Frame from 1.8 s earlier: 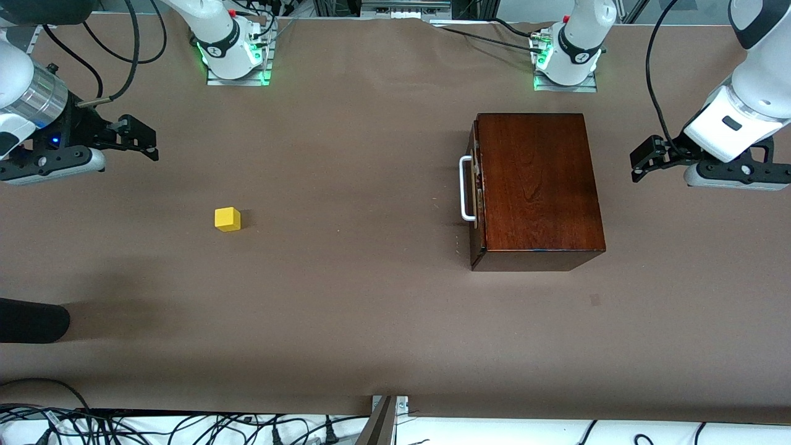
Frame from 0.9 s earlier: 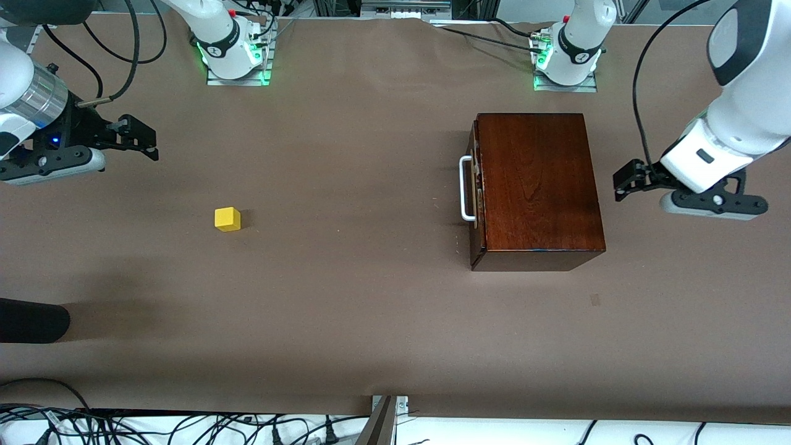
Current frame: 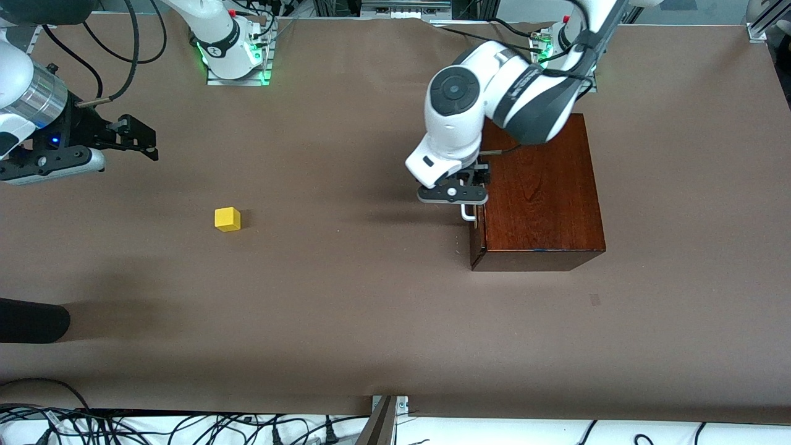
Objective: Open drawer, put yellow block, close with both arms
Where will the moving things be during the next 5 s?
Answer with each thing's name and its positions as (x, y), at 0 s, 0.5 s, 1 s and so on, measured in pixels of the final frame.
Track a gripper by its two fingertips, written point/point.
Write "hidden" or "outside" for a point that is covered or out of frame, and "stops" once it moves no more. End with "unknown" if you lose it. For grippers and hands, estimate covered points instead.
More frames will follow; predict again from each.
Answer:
wooden drawer with white handle: (525, 189) (525, 189) (525, 189) (525, 189) (522, 189) (518, 189) (514, 189) (503, 189) (497, 189) (489, 189) (478, 189)
robot's left gripper: (433, 184)/(473, 185) (439, 189)/(474, 191) (439, 189)/(474, 191) (438, 187)/(473, 186) (434, 185)/(468, 182) (433, 187)/(466, 184) (420, 185)/(453, 183) (405, 186)/(439, 184) (403, 189)/(436, 187) (394, 191)/(427, 189) (380, 190)/(413, 188)
robot's right gripper: (105, 167)/(154, 157) (105, 167)/(154, 157) (104, 167)/(154, 157) (104, 167)/(154, 157) (102, 167)/(152, 157) (102, 167)/(152, 157) (108, 169)/(158, 159) (125, 173)/(172, 163) (147, 188)/(190, 179) (174, 209)/(212, 201) (188, 221)/(223, 214)

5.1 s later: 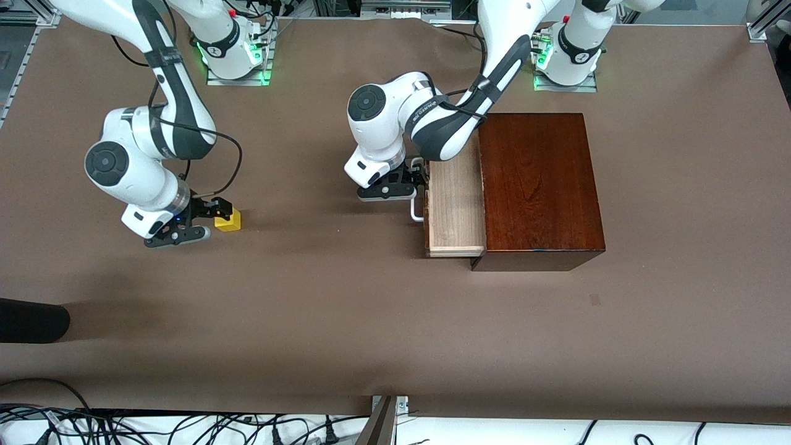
yellow block: (227, 219) (227, 219) (227, 219) (226, 221) (232, 221) (263, 206) (318, 190) (395, 166) (442, 147) (446, 158) (444, 168)
robot's left gripper: (380, 190)/(413, 188) (380, 190)/(414, 188) (387, 188)/(423, 184) (463, 212)/(507, 210) (548, 215)/(599, 214) (608, 187)/(658, 186) (644, 146)/(698, 146) (648, 180)/(695, 177) (645, 159)/(692, 158) (643, 158)/(690, 158) (633, 156)/(682, 157)
robot's right gripper: (191, 223)/(226, 217) (202, 228)/(234, 222) (206, 224)/(238, 219) (217, 224)/(235, 221) (214, 229)/(233, 226) (221, 222)/(243, 215) (307, 196)/(326, 180) (403, 175)/(412, 155) (445, 155)/(448, 136) (448, 171)/(448, 153) (445, 180)/(443, 162)

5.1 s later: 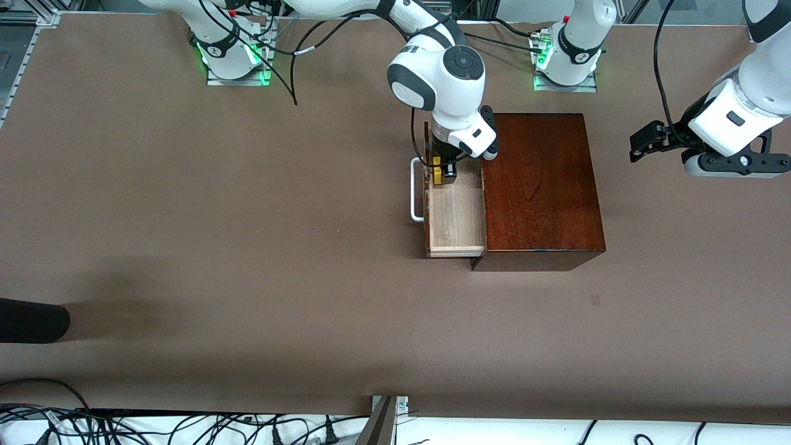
robot's left gripper: (633, 156)/(682, 157) (634, 156)/(682, 157) (635, 155)/(683, 157) (636, 155)/(685, 157) (637, 155)/(685, 157) (636, 155)/(685, 157) (589, 138)/(636, 147) (488, 133)/(526, 156) (400, 160)/(426, 189) (386, 163)/(397, 194) (409, 173)/(410, 205)
robot's right gripper: (445, 182)/(443, 164) (445, 186)/(443, 169) (448, 193)/(446, 163) (413, 197)/(418, 162) (296, 244)/(323, 204) (176, 237)/(218, 200) (100, 184)/(148, 161) (97, 173)/(146, 157) stops

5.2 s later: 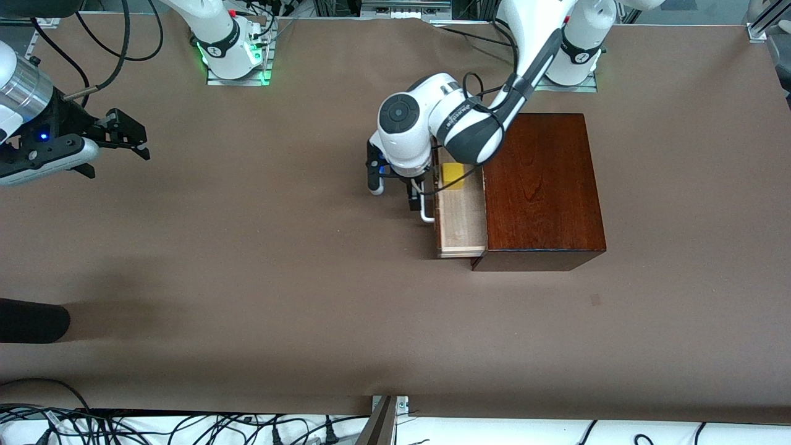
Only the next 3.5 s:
yellow block: (454, 176) (474, 174) hidden hidden hidden hidden hidden hidden
wooden drawer with white handle: (486, 189) (506, 189) (517, 189) (527, 189) stops
robot's left gripper: (416, 172)/(418, 204) (434, 170)/(438, 203) (454, 168)/(460, 202) (453, 167)/(462, 200) (433, 151)/(450, 181) (452, 153)/(479, 180) (544, 183)/(588, 204) (602, 194)/(654, 211)

